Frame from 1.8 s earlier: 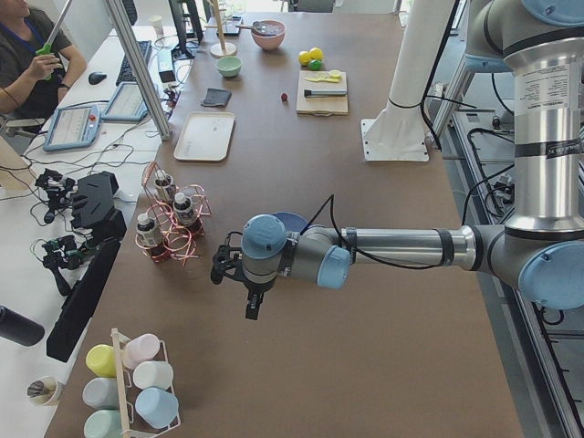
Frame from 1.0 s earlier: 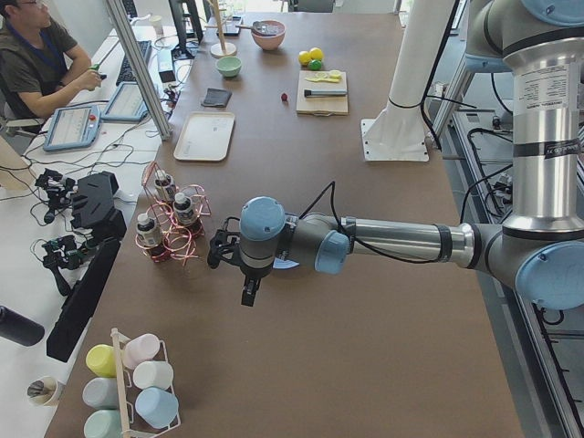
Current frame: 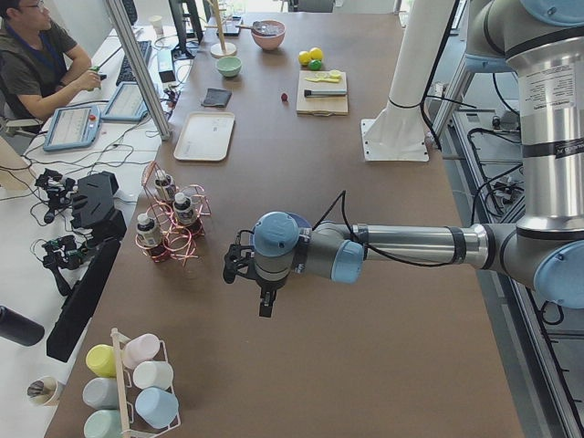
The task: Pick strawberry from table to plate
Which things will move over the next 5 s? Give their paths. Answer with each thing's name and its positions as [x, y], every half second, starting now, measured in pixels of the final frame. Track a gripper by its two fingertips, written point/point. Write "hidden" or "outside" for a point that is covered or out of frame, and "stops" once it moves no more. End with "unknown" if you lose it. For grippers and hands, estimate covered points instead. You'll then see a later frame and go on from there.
blue plate: [282, 240] [282, 240] [282, 240] [282, 240] [282, 240] [282, 240] [282, 239] [283, 238] [284, 235] [283, 222] [289, 191]
robot's left gripper: [266, 309]/[272, 277] [270, 313]/[275, 280] [270, 312]/[276, 280] [270, 311]/[276, 279] [271, 312]/[277, 279] [274, 293]/[280, 264] [274, 280]/[278, 255] [274, 274]/[277, 254] [276, 267]/[277, 261] [278, 241]/[278, 241] [286, 191]/[286, 190]
robot's right gripper: [300, 14]/[297, 8] [300, 14]/[297, 8] [300, 14]/[297, 9] [301, 14]/[297, 9] [300, 14]/[297, 8] [300, 14]/[297, 9] [299, 16]/[294, 11] [299, 17]/[295, 11] [298, 17]/[294, 11] [292, 17]/[287, 12] [286, 29]/[284, 24]

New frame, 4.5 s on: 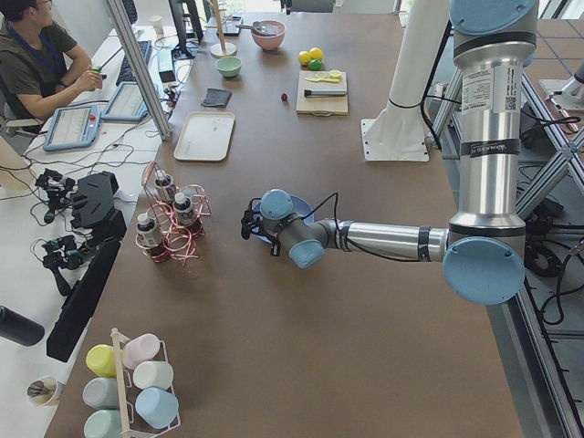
blue plate: [283, 221] [290, 190] [296, 158] [302, 133] stops
red strawberry: [284, 97] [284, 97] [284, 97] [284, 97] [284, 97] [284, 97] [283, 97] [282, 97] [282, 99] [299, 122] [306, 133]
robot's left gripper: [278, 239]/[278, 238] [287, 189]/[287, 188] [295, 160]/[295, 159] [308, 151]/[308, 150] [310, 154]/[310, 153] [310, 155]/[310, 154] [310, 156]/[309, 150] [308, 153]/[306, 141] [289, 170]/[288, 158] [272, 194]/[273, 180] [267, 201]/[268, 187]
robot's right gripper: [291, 18]/[287, 12] [286, 30]/[284, 25] [284, 50]/[283, 43] [286, 72]/[285, 64] [288, 93]/[287, 85] [288, 100]/[287, 92] [288, 101]/[287, 96] [285, 99]/[284, 96] [289, 108]/[289, 105] [304, 130]/[305, 127] [309, 140]/[309, 137]

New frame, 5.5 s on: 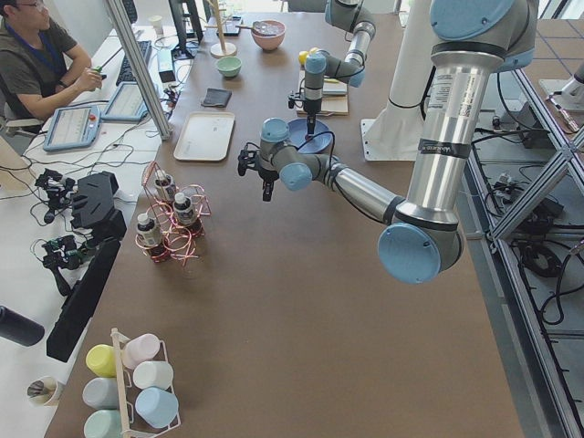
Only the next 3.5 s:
robot's left gripper: [266, 201]/[268, 187] [265, 196]/[267, 182] [253, 211]/[256, 193] [240, 260]/[247, 234] [249, 295]/[256, 264] [252, 301]/[259, 270] [254, 304]/[260, 272] [257, 308]/[262, 277]
robot's right gripper: [308, 141]/[309, 134] [292, 118]/[295, 108] [277, 65]/[278, 57] [284, 27]/[281, 20] [289, 9]/[286, 4] stops

